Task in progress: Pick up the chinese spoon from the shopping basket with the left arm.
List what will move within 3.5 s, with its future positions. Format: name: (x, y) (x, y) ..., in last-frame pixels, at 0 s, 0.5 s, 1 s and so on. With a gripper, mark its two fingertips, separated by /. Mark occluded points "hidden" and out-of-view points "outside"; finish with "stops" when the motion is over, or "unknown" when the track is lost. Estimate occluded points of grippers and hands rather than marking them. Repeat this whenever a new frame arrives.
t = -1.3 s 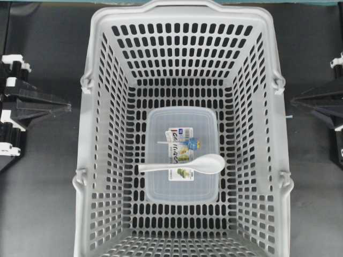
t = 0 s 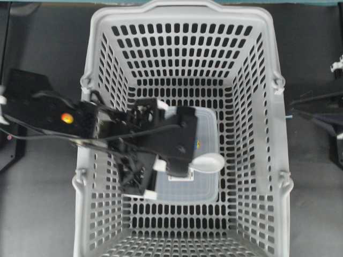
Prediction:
white chinese spoon: (190, 165) (190, 165) (190, 165) (191, 163) (195, 155) stops
left gripper: (153, 131)/(146, 169) (159, 139)/(155, 171) (166, 148)/(165, 173) (171, 154)/(172, 172) (171, 150)/(171, 161) (170, 149)/(170, 156) stops
right gripper: (290, 102)/(290, 110) (289, 98)/(291, 115) (289, 93)/(293, 120) (288, 89)/(294, 124) stops

